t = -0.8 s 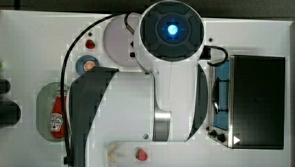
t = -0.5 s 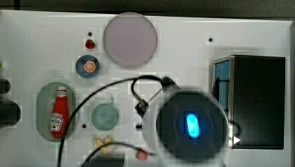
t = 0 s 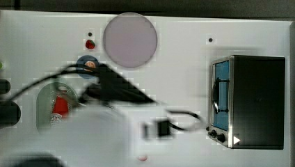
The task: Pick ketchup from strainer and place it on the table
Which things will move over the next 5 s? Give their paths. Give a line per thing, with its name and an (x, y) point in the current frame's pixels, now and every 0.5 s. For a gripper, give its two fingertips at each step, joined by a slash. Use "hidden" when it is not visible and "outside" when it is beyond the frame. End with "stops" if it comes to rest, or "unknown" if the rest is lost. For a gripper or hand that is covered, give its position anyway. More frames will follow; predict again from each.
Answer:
red ketchup bottle: (59, 113) (59, 113) (59, 113) (59, 113) (59, 112) (59, 111) (59, 111) (57, 103) (85, 84) (151, 81) (176, 89)
gripper: (135, 117)/(104, 93) (80, 114)/(54, 106) (53, 118)/(28, 117) (55, 114)/(31, 113) (69, 123)/(49, 120) (65, 121)/(49, 119) (67, 122)/(53, 120) (54, 118)/(38, 114) (82, 94)/(64, 90) (159, 89)/(145, 81) (182, 102)/(170, 93)

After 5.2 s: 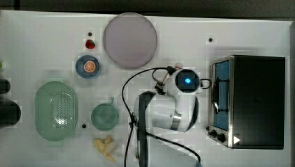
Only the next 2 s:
red ketchup bottle: (174, 91) (162, 96) stops
gripper: (174, 101)/(162, 93) (163, 105)/(148, 99) (168, 98)/(150, 89) (174, 85)/(150, 71) (180, 76)/(152, 56)

